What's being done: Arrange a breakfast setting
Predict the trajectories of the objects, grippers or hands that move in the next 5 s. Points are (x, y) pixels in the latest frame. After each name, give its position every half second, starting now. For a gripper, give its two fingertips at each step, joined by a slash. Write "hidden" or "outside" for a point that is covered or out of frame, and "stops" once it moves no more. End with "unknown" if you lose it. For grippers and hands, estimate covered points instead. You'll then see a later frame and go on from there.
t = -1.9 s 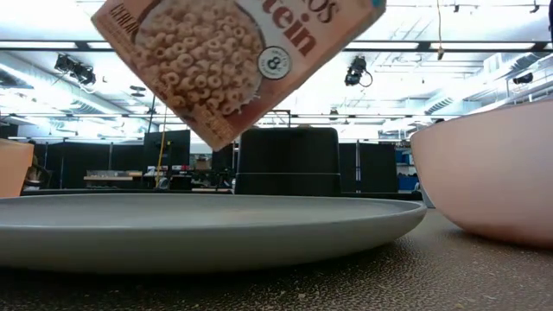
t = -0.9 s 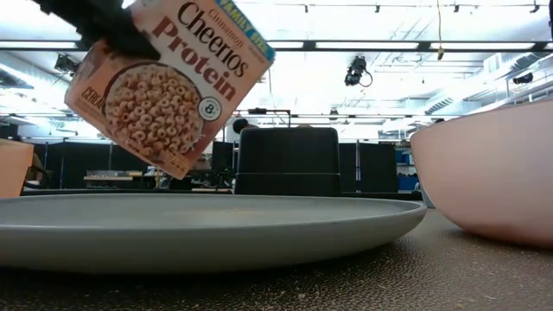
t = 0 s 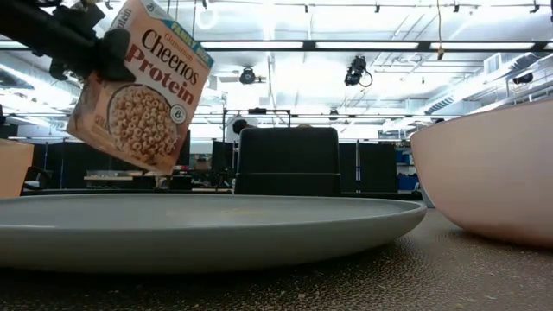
Cheerios cereal box: (141, 87) (131, 99) (121, 111) (115, 119) (114, 122) stops
robot's left gripper: (133, 77)/(134, 76) (122, 96)/(122, 96) (114, 106)/(114, 106) (112, 116)/(113, 116) (109, 118)/(116, 118) (105, 110)/(127, 111) (107, 74)/(131, 74) (111, 28)/(133, 26) outside (168, 26)/(157, 10) (162, 48)/(150, 31)

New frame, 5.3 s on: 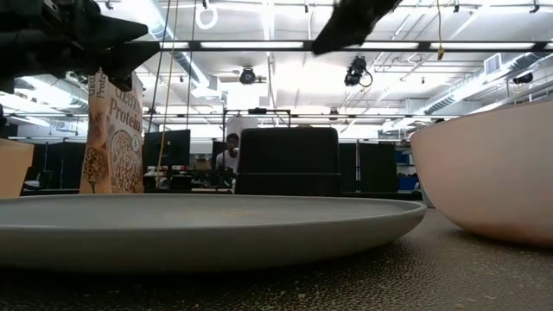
bagel half: (302, 145) (302, 145) (302, 145) (302, 145) (302, 145) (302, 145) (300, 141) (293, 121) (287, 69) (279, 79) (281, 133)
robot's left gripper: (160, 48)/(149, 31) (161, 106)/(155, 94) (163, 104)/(156, 93) (165, 105)/(161, 96) (164, 106)/(161, 96) (164, 107)/(161, 97) (164, 107)/(161, 97) (164, 109)/(160, 100) stops
robot's right gripper: (310, 46)/(312, 50) (297, 100)/(300, 101) (297, 110)/(300, 110) (296, 111)/(299, 112) (298, 121)/(300, 122) (304, 125)/(306, 126) (303, 124)/(303, 124) (297, 107)/(298, 107) (288, 41)/(288, 42) (285, 54)/(284, 58) (286, 105)/(286, 113)

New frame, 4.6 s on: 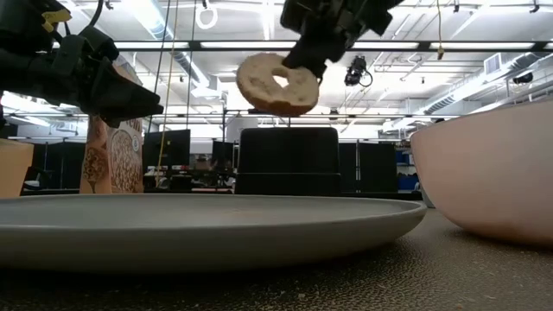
bagel half: (277, 85) (282, 145) (297, 169) (312, 193) (321, 207) stops
robot's left gripper: (163, 111)/(160, 102) (164, 113)/(161, 104) (162, 118)/(159, 107) (162, 117)/(159, 105) (162, 117)/(158, 106) (159, 121)/(153, 110) (163, 55)/(154, 31) (51, 17)/outside outside outside outside
robot's right gripper: (283, 61)/(281, 66) (287, 113)/(287, 122) (305, 143)/(305, 152) (313, 138)/(313, 163) (298, 119)/(297, 133) (337, 107)/(334, 113) (328, 52)/(325, 56) (342, 62)/(340, 65) (346, 60)/(344, 62) stops

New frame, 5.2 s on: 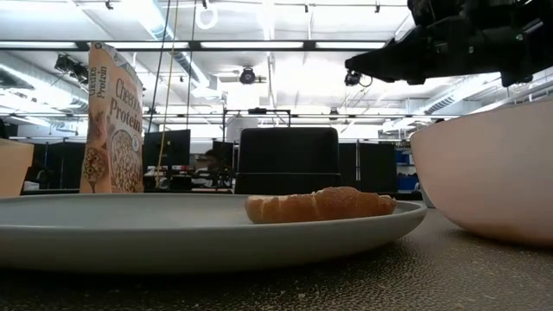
red apple: hidden hidden hidden hidden hidden hidden (16, 35) (75, 83) (141, 141) (155, 162) (162, 162)
robot's left gripper: outside outside outside outside outside outside outside (119, 22)/(120, 19) (142, 106)/(142, 105) (146, 116)/(146, 115) (156, 125)/(156, 112)

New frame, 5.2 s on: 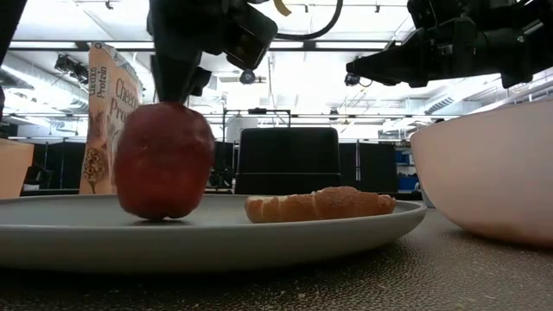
red apple: (164, 162) (204, 172) (228, 178) (228, 178) (228, 178) (228, 178) (228, 178) (228, 178) (228, 178) (221, 177) (218, 176)
robot's left gripper: (168, 121)/(170, 105) (168, 86)/(173, 60) (225, 48)/(227, 30) (217, 58)/(216, 44) (249, 110)/(254, 97) (249, 123)/(249, 94) (221, 136)/(224, 92) (238, 142)/(267, 114) (233, 151)/(270, 137) (234, 174)/(270, 166) (237, 178)/(262, 171)
robot's right gripper: (351, 61)/(344, 64) (352, 63)/(345, 66) (352, 65)/(346, 67) (353, 65)/(346, 68) (341, 62)/(336, 66) (334, 75)/(329, 79) (331, 85)/(326, 88) (329, 88)/(325, 90) (333, 105)/(330, 104) (359, 105)/(359, 102) (363, 96)/(362, 94)

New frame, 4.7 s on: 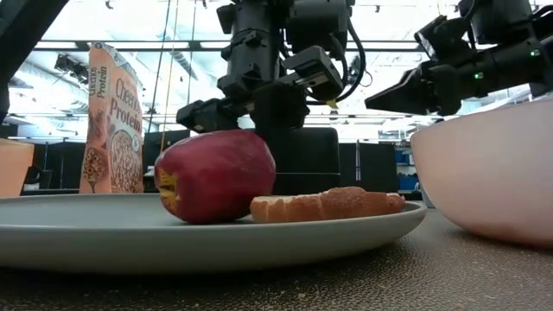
red apple: (216, 176) (219, 175) (222, 174) (220, 172) (198, 162) (176, 152) (175, 125) (161, 130) (132, 151) (137, 158) (132, 158)
robot's left gripper: (229, 179)/(261, 172) (244, 180)/(264, 173) (264, 177)/(266, 177) (274, 165)/(276, 164) (270, 149)/(271, 149) (244, 118)/(245, 117) (224, 76)/(225, 76) (203, 77)/(204, 76) (178, 94)/(177, 92) (173, 86)/(172, 83) (166, 88)/(165, 84)
robot's right gripper: (364, 99)/(363, 97) (363, 96)/(362, 94) (363, 96)/(362, 95) (363, 96)/(362, 95) (364, 98)/(362, 97) (364, 95)/(362, 95) (362, 86)/(360, 87) (362, 83)/(360, 84) stops

